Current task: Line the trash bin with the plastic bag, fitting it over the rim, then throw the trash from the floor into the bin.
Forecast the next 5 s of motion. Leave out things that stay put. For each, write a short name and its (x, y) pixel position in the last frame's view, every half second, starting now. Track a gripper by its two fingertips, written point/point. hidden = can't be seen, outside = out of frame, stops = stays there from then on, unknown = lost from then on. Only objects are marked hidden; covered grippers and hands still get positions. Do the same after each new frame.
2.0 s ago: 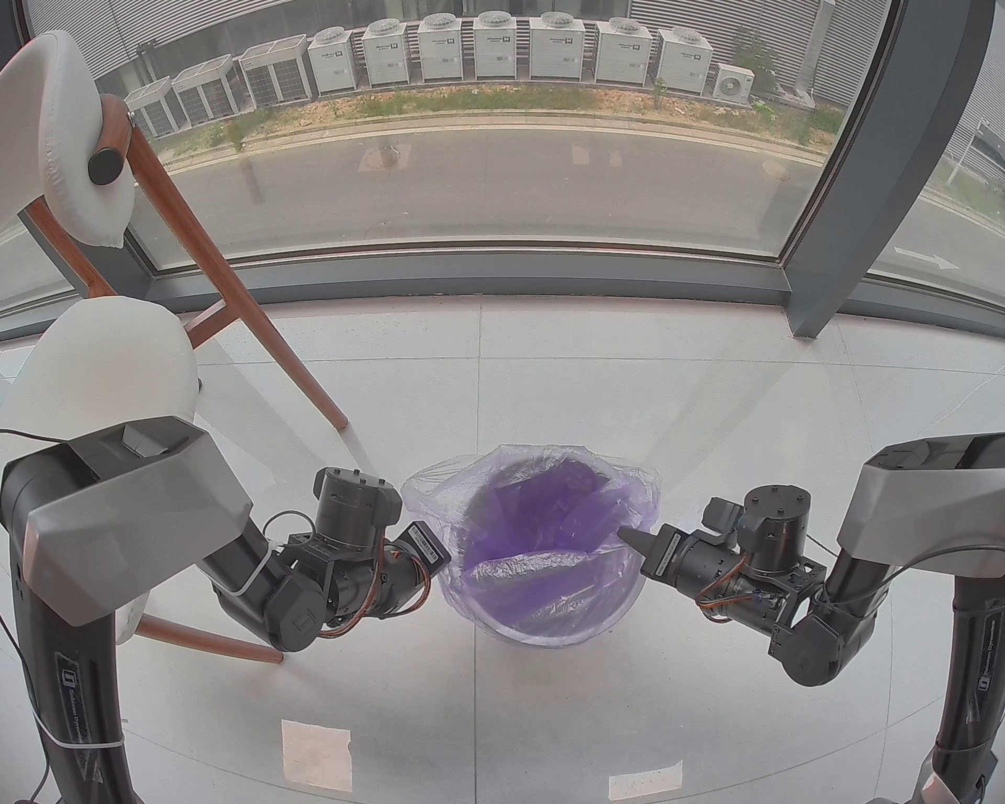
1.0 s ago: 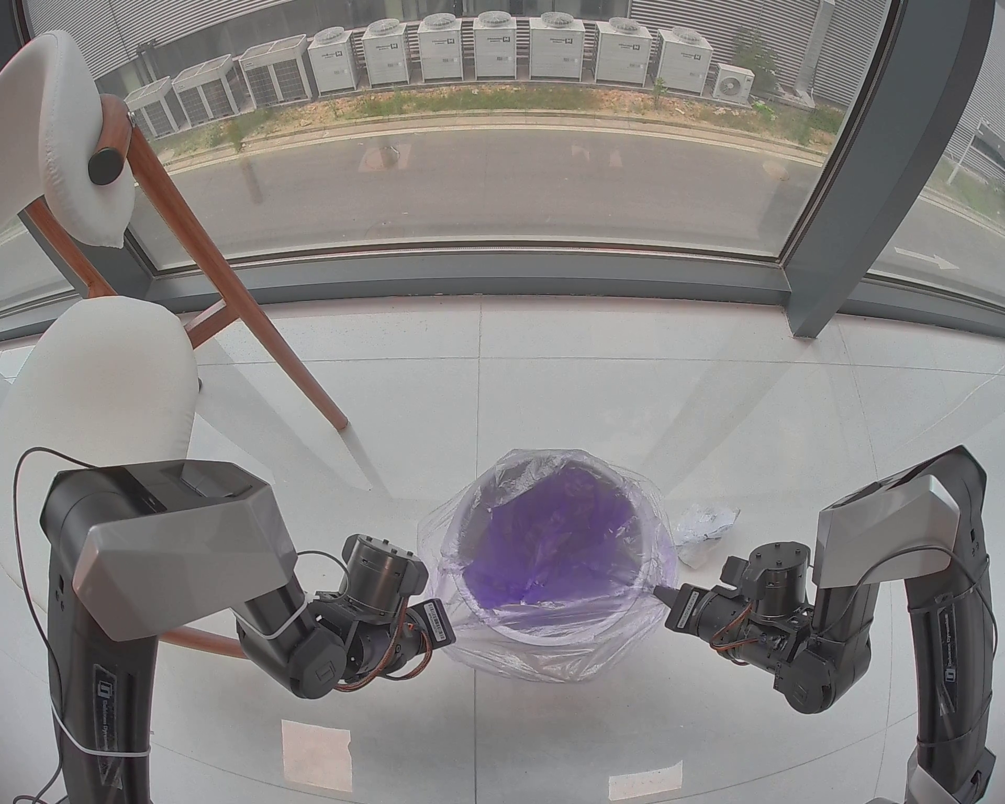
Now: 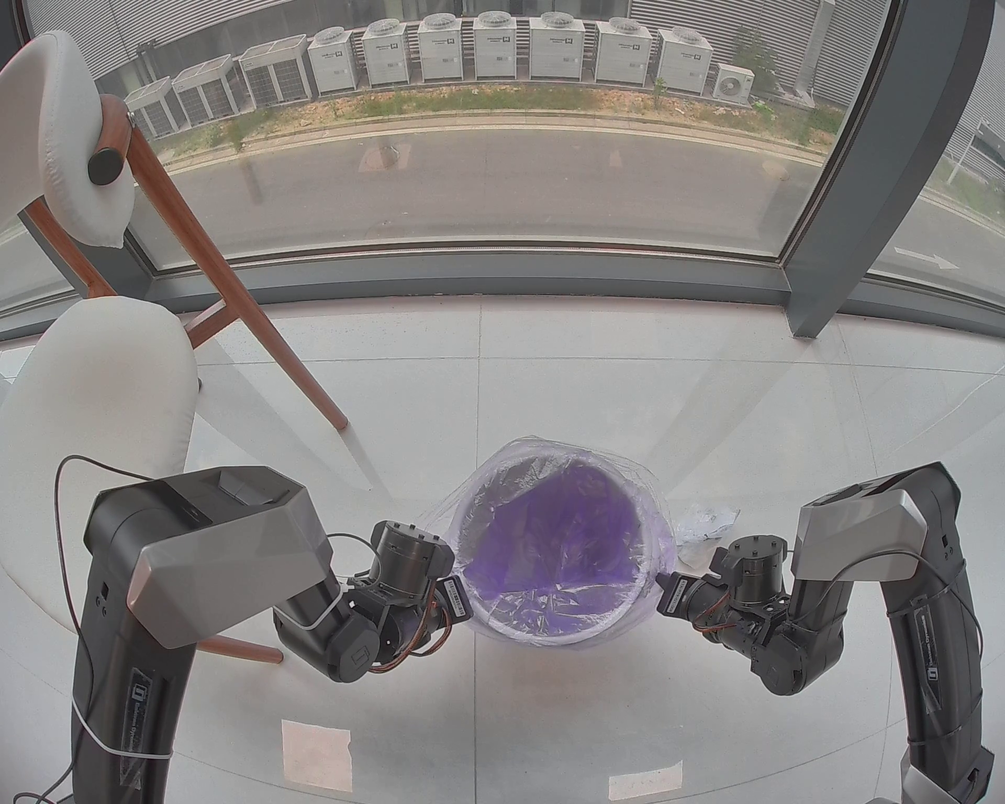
purple plastic bag: (554, 545) (548, 551) (546, 553) (546, 553) (546, 518) (545, 484) (546, 466) (547, 473) (548, 479) stops
white trash bin: (554, 548) (551, 550) (551, 550) (551, 550) (553, 516) (555, 483) (556, 466) (557, 473) stops
robot's left gripper: (442, 598)/(446, 597) (407, 615)/(463, 599) (370, 630)/(443, 612) (330, 617)/(407, 598) (276, 653)/(342, 643) (263, 616)/(327, 595) (251, 610)/(320, 600) (261, 616)/(329, 602) (269, 626)/(337, 612) (262, 636)/(331, 623) (259, 632)/(325, 611)
robot's right gripper: (662, 580)/(665, 580) (641, 579)/(689, 589) (662, 595)/(715, 604) (692, 600)/(745, 611) (680, 561)/(731, 574) (639, 473)/(686, 491) (655, 478)/(700, 496) (673, 463)/(708, 492) (648, 463)/(682, 489) (650, 482)/(652, 483) (649, 495)/(652, 497)

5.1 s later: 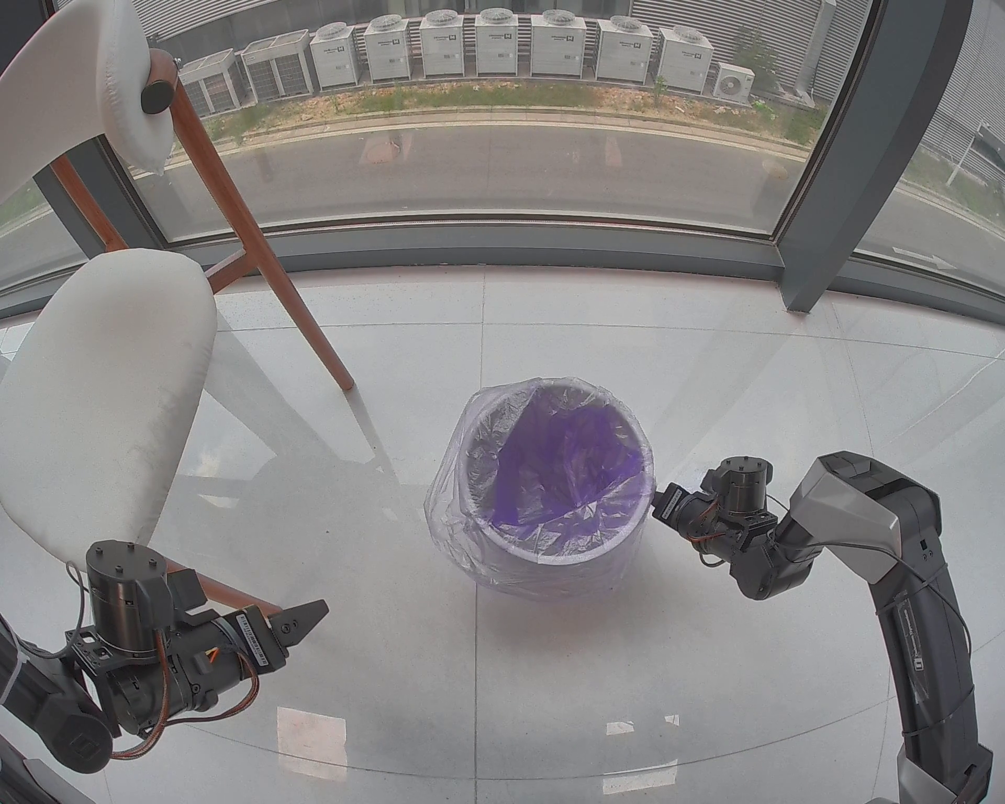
purple plastic bag: (546, 487) (546, 489) (545, 502) (547, 514) stops
white trash bin: (557, 477) (557, 481) (555, 496) (557, 507) stops
robot's left gripper: (259, 630)/(323, 607) (267, 610)/(330, 587) (298, 583)/(365, 565) (348, 563)/(411, 543) (386, 541)/(444, 523) (426, 532)/(429, 531) (428, 549)/(431, 548) (408, 555)/(457, 539) (371, 605)/(435, 588) (436, 639)/(509, 643) (455, 604)/(524, 620)
robot's right gripper: (645, 495)/(655, 502) (667, 463)/(708, 493) (726, 472)/(768, 507) (745, 443)/(785, 481) (755, 442)/(795, 480) (757, 454)/(797, 492) (756, 478)/(797, 513) (753, 492)/(794, 527) (710, 508)/(753, 548) (660, 513)/(706, 556) (662, 500)/(708, 543)

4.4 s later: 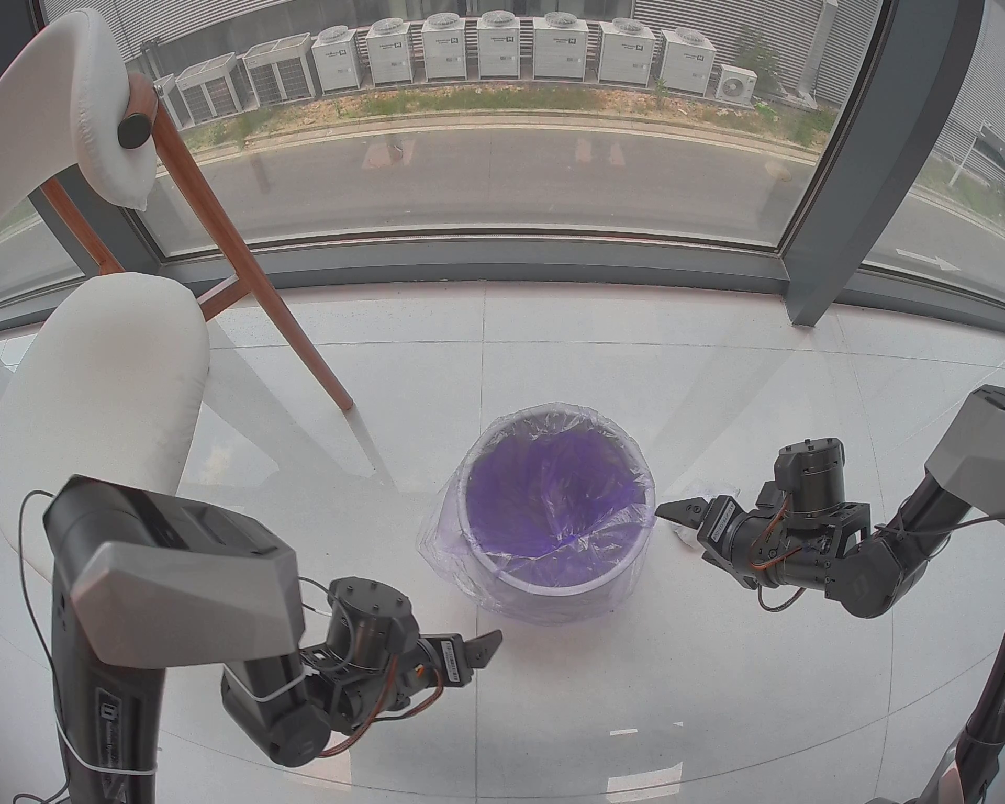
purple plastic bag: (548, 514) (549, 514) (549, 514) (551, 509) (554, 503) (554, 477) (555, 461) stops
white trash bin: (557, 507) (557, 507) (557, 507) (559, 500) (560, 492) (562, 464) (562, 448) stops
robot's left gripper: (422, 636)/(494, 634) (454, 622)/(524, 634) (458, 588)/(525, 604) (480, 585)/(515, 593) (493, 593)/(496, 593) (490, 591)/(493, 592) (474, 598)/(477, 598) (482, 581)/(485, 581) (440, 577)/(506, 588) (374, 608)/(448, 617) (296, 557)/(351, 518)
robot's right gripper: (662, 515)/(707, 558) (662, 501)/(707, 545) (664, 493)/(709, 537) (665, 492)/(709, 536) (667, 492)/(712, 536) (668, 495)/(712, 540) (659, 492)/(703, 536) (663, 495)/(707, 538) (663, 494)/(708, 537) (648, 473)/(687, 528) (589, 440)/(626, 503)

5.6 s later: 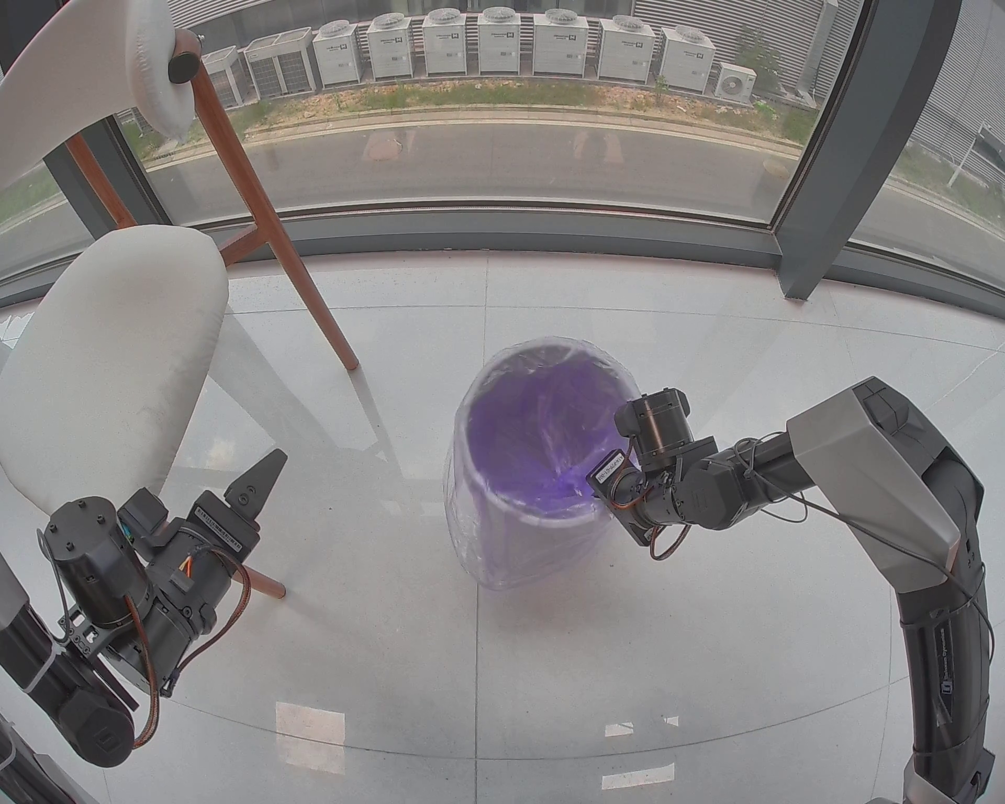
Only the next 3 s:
purple plastic bag: (543, 457) (528, 466) (540, 515) (580, 529) (562, 561) (544, 584) (545, 576)
white trash bin: (550, 444) (529, 462) (543, 515) (573, 528) (558, 558) (537, 582) (537, 573)
robot's left gripper: (243, 512)/(281, 458) (242, 515)/(285, 466) (256, 526)/(312, 492) (260, 536)/(317, 505) (275, 541)/(335, 513) (287, 539)/(349, 512) (294, 541)/(356, 515)
robot's right gripper: (597, 498)/(603, 505) (602, 474)/(611, 476) (599, 464)/(605, 459) (596, 479)/(600, 473) (580, 540)/(602, 511) (587, 616)/(624, 584) (584, 573)/(632, 553)

